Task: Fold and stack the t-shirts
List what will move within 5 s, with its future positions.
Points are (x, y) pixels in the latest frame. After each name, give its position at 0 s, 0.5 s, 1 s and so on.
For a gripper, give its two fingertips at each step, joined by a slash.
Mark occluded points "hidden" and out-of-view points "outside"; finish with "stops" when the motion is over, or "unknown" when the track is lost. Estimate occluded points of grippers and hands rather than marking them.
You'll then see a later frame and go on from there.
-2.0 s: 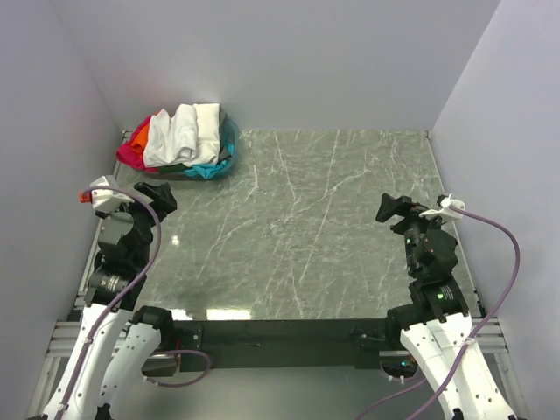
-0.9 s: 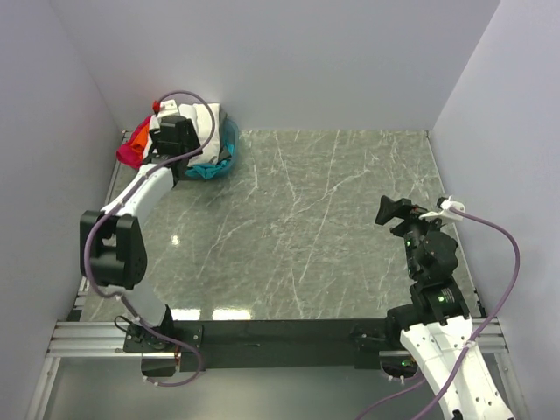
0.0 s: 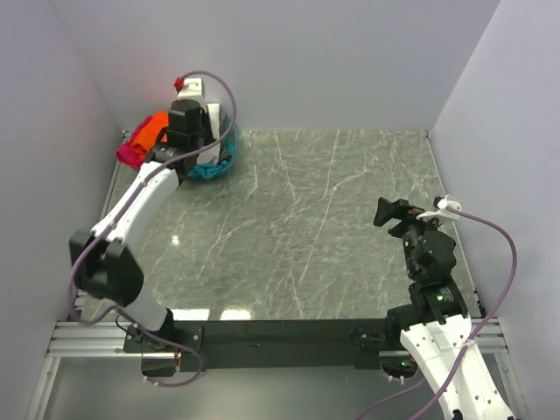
white t-shirt: (188, 133) (258, 194) (274, 276) (274, 277) (274, 277) (273, 277) (265, 252) (279, 236) (296, 239) stops
robot's left gripper: (206, 127)/(206, 127) (209, 134)/(214, 135) (218, 227)/(240, 225) (210, 239)/(232, 234) (210, 243)/(229, 237) (221, 242)/(222, 241) (214, 208)/(214, 208) (192, 195)/(204, 190) (212, 228)/(236, 221) (232, 231)/(246, 227) (239, 221)/(239, 221)
robot's right gripper: (381, 198)/(409, 205) (377, 200)/(404, 207) (330, 223)/(351, 221) (270, 293)/(289, 281) (246, 308)/(267, 295) (253, 312)/(259, 308) (280, 263)/(280, 263) (352, 205)/(353, 205) (340, 213)/(357, 214) (336, 221)/(353, 222) (334, 227)/(351, 227)

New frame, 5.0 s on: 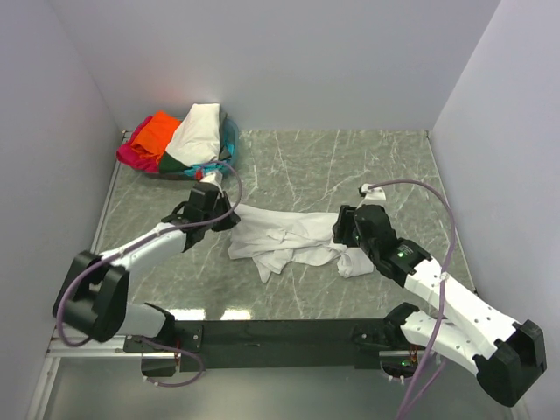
white t-shirt: (297, 239) (291, 237) (283, 236) (280, 235) (278, 227) (277, 217) (283, 202) (304, 217) (314, 241) stops
robot's left gripper: (239, 219)/(239, 219) (230, 208)/(230, 208) (218, 204)/(218, 204) (217, 205)/(217, 205) (216, 205)/(216, 205) (200, 189)/(200, 189) (177, 147)/(177, 147) (209, 176)/(210, 176) (216, 224)/(233, 217) (227, 221)/(242, 217) (233, 225)/(245, 223)
robot's right gripper: (334, 227)/(350, 228) (318, 241)/(333, 240) (311, 245)/(326, 243) (309, 242)/(320, 240) (316, 242)/(316, 242) (340, 206)/(340, 206) (400, 149)/(400, 149) (406, 174)/(406, 174) (373, 204)/(373, 204) (365, 205)/(365, 205) (365, 206)/(365, 206)

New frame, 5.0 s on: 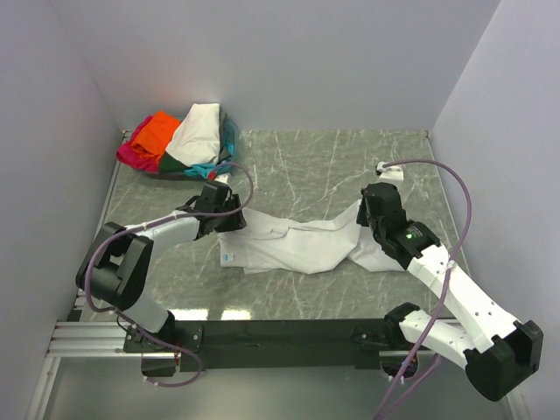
white t-shirt: (314, 241) (313, 238) (314, 232) (319, 233) (318, 218) (310, 156) (313, 173) (315, 214) (308, 244) (320, 209) (322, 102)
robot's left gripper: (234, 226)/(246, 224) (237, 224)/(237, 224) (230, 186)/(230, 186) (229, 206)/(229, 206) (244, 157)/(244, 157) (243, 70)/(243, 70) (252, 151)/(252, 151) (218, 164)/(218, 164) (199, 143)/(199, 143) (251, 104)/(251, 104) (214, 38)/(214, 38)
robot's right gripper: (365, 206)/(365, 206) (368, 205)/(368, 205) (395, 198)/(395, 198) (405, 207)/(405, 207) (388, 171)/(388, 171) (414, 85)/(414, 85) (393, 170)/(393, 170) (444, 175)/(444, 175) (460, 169)/(460, 169) (418, 129)/(418, 129) (452, 54)/(452, 54)

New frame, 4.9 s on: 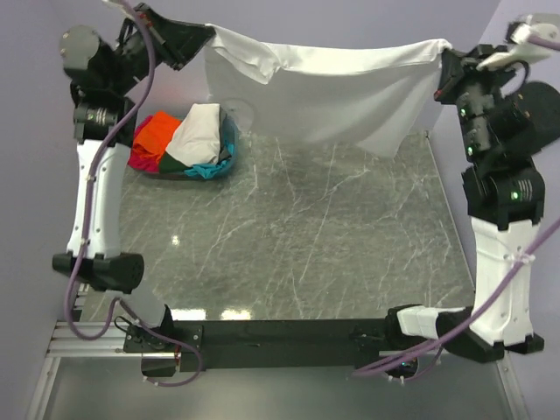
white t-shirt: (324, 92) (310, 169) (306, 217) (307, 218) (307, 218) (311, 217) stops
robot's left gripper: (214, 29)/(214, 29) (267, 198)/(267, 198) (230, 242)/(253, 241) (254, 222)/(276, 219) (264, 226)/(286, 223) (256, 227)/(277, 223) (256, 219)/(277, 216) (238, 231)/(262, 229) (234, 286)/(258, 282) (239, 301)/(265, 297) (252, 297)/(262, 295)
robot's right gripper: (447, 49)/(447, 49) (384, 189)/(384, 189) (382, 212)/(402, 217) (361, 203)/(379, 208) (364, 190)/(377, 196) (370, 182)/(382, 187) (367, 173)/(379, 177) (372, 153)/(387, 159) (379, 195)/(395, 203) (378, 207)/(394, 215) (378, 207)/(395, 216)

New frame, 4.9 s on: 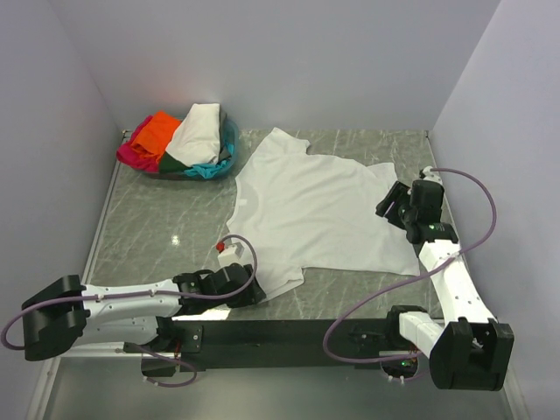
white t-shirt: (314, 214) (314, 214) (317, 211) (318, 207) (317, 206) (316, 203) stops
robot's left gripper: (251, 297)/(265, 294) (257, 292)/(257, 292) (254, 255)/(254, 255) (252, 225)/(252, 225) (249, 212)/(249, 212) (242, 204)/(242, 204) (244, 203)/(244, 203) (244, 201)/(244, 201) (245, 202)/(245, 202) (245, 198)/(245, 198) (258, 216)/(258, 216)
robot's right gripper: (379, 206)/(395, 214) (381, 210)/(398, 220) (392, 224)/(409, 237) (388, 231)/(404, 245) (385, 245)/(399, 257) (377, 256)/(392, 267) (373, 269)/(388, 280) (379, 275)/(382, 278) (380, 275)/(380, 275) (388, 251)/(388, 251) (399, 250)/(399, 250)

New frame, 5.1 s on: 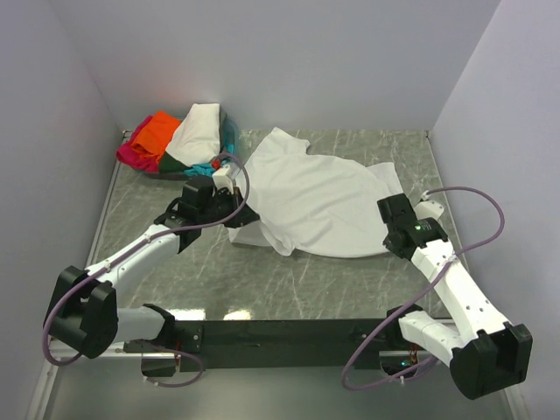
robot's left gripper: (258, 217)/(258, 217) (268, 192)/(268, 192) (268, 177)/(268, 177) (262, 170)/(262, 170) (239, 189)/(262, 187) (233, 215)/(256, 212) (235, 221)/(255, 218) (240, 221)/(241, 221) (229, 221)/(248, 218) (235, 204)/(261, 202) (250, 214)/(273, 211)
robot's right gripper: (400, 248)/(400, 248) (393, 219)/(393, 219) (392, 205)/(392, 205) (389, 198)/(389, 198) (390, 200)/(403, 205) (401, 223)/(413, 230) (404, 227)/(413, 233) (418, 234)/(418, 234) (417, 233)/(421, 235) (410, 213)/(420, 220) (340, 207)/(351, 210)

